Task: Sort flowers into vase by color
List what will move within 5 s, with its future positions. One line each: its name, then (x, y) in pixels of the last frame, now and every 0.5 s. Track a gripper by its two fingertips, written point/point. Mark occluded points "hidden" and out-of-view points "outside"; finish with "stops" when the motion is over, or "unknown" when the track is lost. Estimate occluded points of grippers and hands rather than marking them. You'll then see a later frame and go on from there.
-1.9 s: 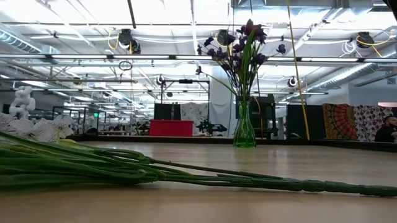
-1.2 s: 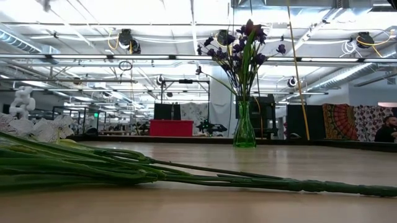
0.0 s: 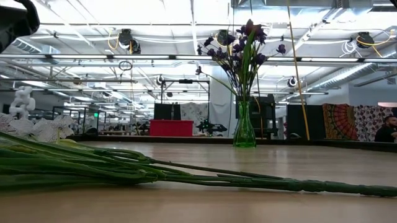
robot's left gripper: outside outside outside outside outside outside outside outside outside (41, 10)/(27, 4) (55, 1)/(55, 1)
robot's right gripper: outside outside outside outside outside outside outside outside outside outside (183, 12)/(187, 16)

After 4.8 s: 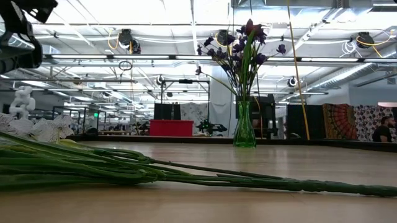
white flower bunch with green stems: (112, 164) (112, 164) (112, 164) (111, 165) (110, 166) (110, 162) (110, 157) (140, 119) (176, 72) (212, 25) (215, 19)
robot's left gripper: (56, 3)/(54, 2) outside outside (56, 3)/(56, 3) (52, 2)/(52, 2) outside outside (99, 4)/(99, 4) (140, 11)/(140, 11) (167, 12)/(167, 12) (186, 7)/(186, 5)
robot's right gripper: outside (210, 49)/(213, 51) (186, 65)/(197, 77) (123, 105)/(149, 122) (118, 205)/(147, 192) (149, 201)/(152, 199) (150, 199)/(151, 198) (225, 126)/(225, 126) (259, 86)/(259, 86) (221, 20)/(221, 20) (200, 3)/(201, 3)

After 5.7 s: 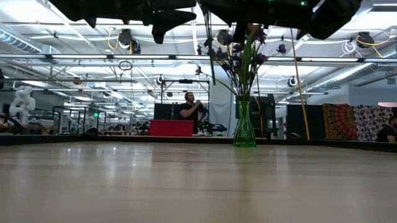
white flower bunch with green stems: (208, 25) (205, 26) (205, 26) (198, 25) (147, 12) (59, 7) hidden hidden hidden hidden hidden
robot's left gripper: (195, 14)/(195, 2) (199, 14)/(200, 2) (201, 5)/(201, 1) (200, 5)/(200, 4) outside outside outside outside outside outside outside
robot's right gripper: (201, 2)/(201, 2) outside outside outside outside/(220, 8) (220, 2)/(221, 3) (188, 9)/(188, 9) (187, 62)/(187, 62) (187, 69)/(187, 69) (176, 58)/(176, 58) (172, 55)/(172, 55)

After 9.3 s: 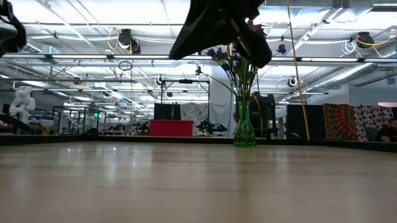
white flower bunch with green stems: hidden hidden hidden hidden hidden hidden hidden hidden hidden (10, 125) (21, 128)
clear patterned glass vase: hidden hidden hidden hidden hidden hidden hidden hidden (7, 116) (35, 118) (89, 122)
robot's left gripper: outside outside outside outside outside outside outside outside (25, 49)/(25, 49) (64, 61)/(64, 61) (93, 71)/(93, 71)
robot's right gripper: (173, 56)/(173, 56) (173, 55)/(173, 55) (173, 55)/(173, 55) (173, 55)/(173, 55) (173, 55)/(173, 55) (173, 55)/(173, 55) (173, 55)/(173, 55) (152, 28)/(152, 28) stops

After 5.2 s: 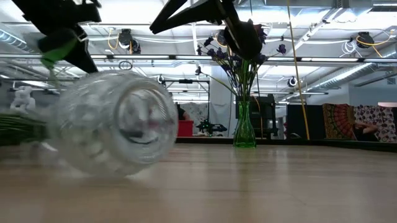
white flower bunch with green stems: (26, 129) (36, 131) (47, 133) (57, 134) (57, 134) (57, 134) (57, 134) (57, 134) (57, 134) (56, 137) (56, 138)
clear patterned glass vase: (110, 124) (137, 126) (164, 128) (191, 130) (191, 130) (191, 130) (191, 130) (191, 130) (191, 130) (227, 132) (254, 133)
robot's left gripper: (98, 75)/(98, 75) (102, 80)/(102, 80) (97, 80)/(97, 79) (112, 68)/(112, 67) (116, 31)/(116, 30) outside (64, 14)/(63, 13) (48, 32)/(47, 31) stops
robot's right gripper: (153, 29)/(153, 29) (154, 31)/(154, 31) (158, 32)/(158, 32) (165, 55)/(165, 55) (178, 70)/(178, 70) (177, 69)/(177, 69) (136, 32)/(136, 32) (153, 47)/(162, 56) (139, 102)/(161, 107) (166, 150)/(175, 143) (251, 146)/(246, 140)

